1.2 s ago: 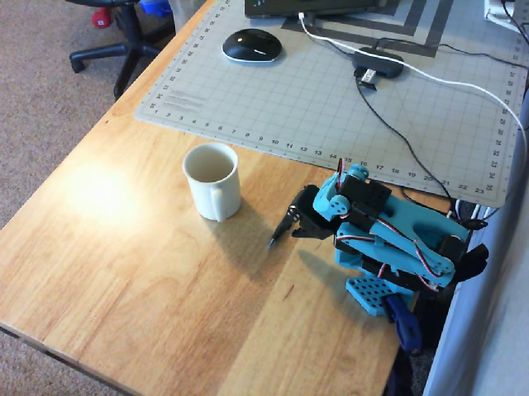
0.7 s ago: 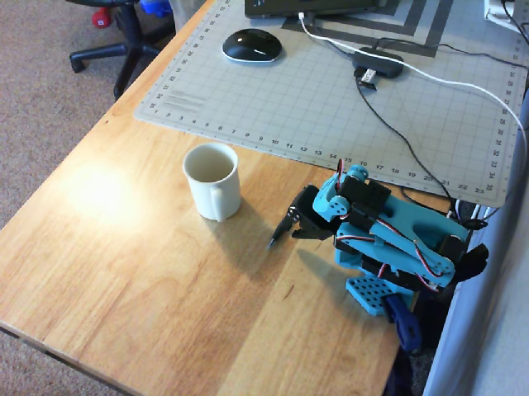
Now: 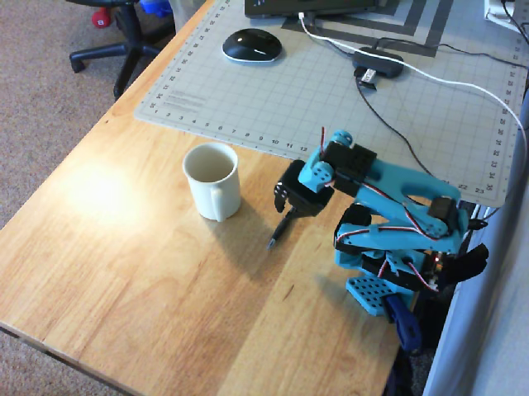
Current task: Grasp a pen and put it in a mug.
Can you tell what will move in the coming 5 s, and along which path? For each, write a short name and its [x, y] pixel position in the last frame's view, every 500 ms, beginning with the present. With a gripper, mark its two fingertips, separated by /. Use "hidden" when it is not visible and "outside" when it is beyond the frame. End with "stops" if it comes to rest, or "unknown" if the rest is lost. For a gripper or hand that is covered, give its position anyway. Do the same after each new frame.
black pen: [290, 218] [290, 218] [290, 218] [290, 218] [290, 218] [290, 218] [292, 218] [289, 218] [276, 212] [273, 203] [252, 183]
gripper: [285, 217]/[283, 216] [282, 206]/[271, 201] [297, 206]/[279, 196] [298, 210]/[280, 201] [286, 215]/[268, 207] [295, 227]/[277, 221] [295, 226]/[281, 222] [293, 228]/[289, 227] [269, 217]/[265, 215] [263, 208]/[259, 206] [278, 194]/[274, 192]

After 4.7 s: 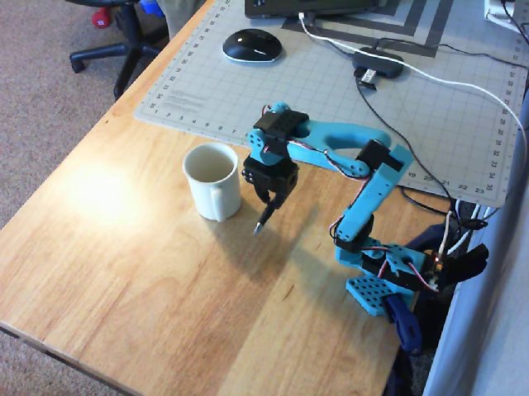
black pen: [275, 200] [236, 171] [197, 141] [175, 132] [173, 129] [193, 141] [203, 164] [203, 175] stops
gripper: [274, 207]/[270, 205] [260, 168]/[256, 165] [195, 144]/[195, 139] [164, 123]/[166, 118] [170, 122]/[172, 117] [190, 142]/[192, 138] [193, 149]/[198, 141] [194, 158]/[195, 149] [230, 168]/[230, 168] [271, 209]/[271, 209] [283, 233]/[283, 233]

